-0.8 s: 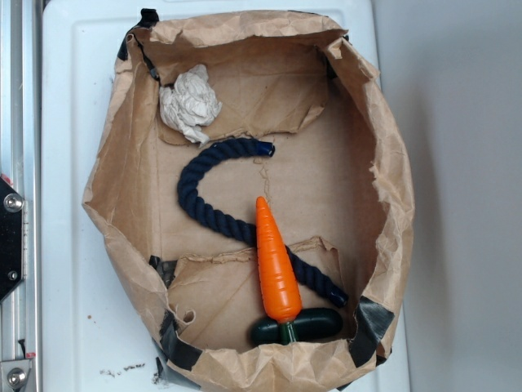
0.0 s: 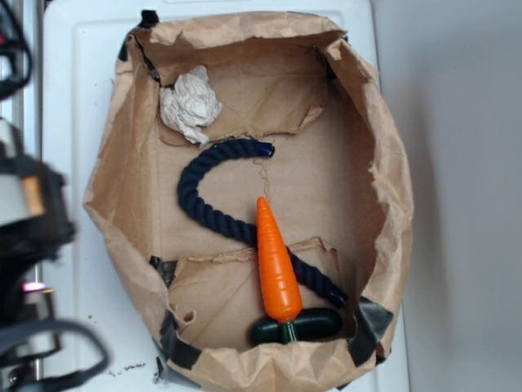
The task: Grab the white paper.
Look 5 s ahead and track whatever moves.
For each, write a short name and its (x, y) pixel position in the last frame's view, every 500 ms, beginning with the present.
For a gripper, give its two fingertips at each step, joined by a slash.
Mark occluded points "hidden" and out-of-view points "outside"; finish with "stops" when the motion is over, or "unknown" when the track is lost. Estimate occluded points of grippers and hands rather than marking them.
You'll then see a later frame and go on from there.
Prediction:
black robot gripper: outside outside (276, 69)/(261, 189) (256, 64)/(243, 195) (224, 56)/(214, 204) (199, 39)/(224, 179) (232, 20)/(264, 149) (258, 17)/(279, 132) (259, 41)/(263, 141) (253, 69)/(238, 155) (247, 90)/(222, 165)

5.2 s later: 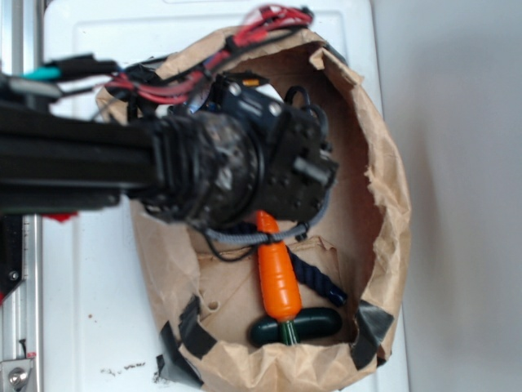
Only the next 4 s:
black robot gripper: (245, 94)/(222, 167) (249, 95)/(223, 171) (256, 79)/(232, 163) (267, 40)/(256, 136) (250, 46)/(236, 133) (236, 58)/(219, 135) (228, 65)/(212, 135) (233, 83)/(222, 132) (254, 91)/(249, 140)

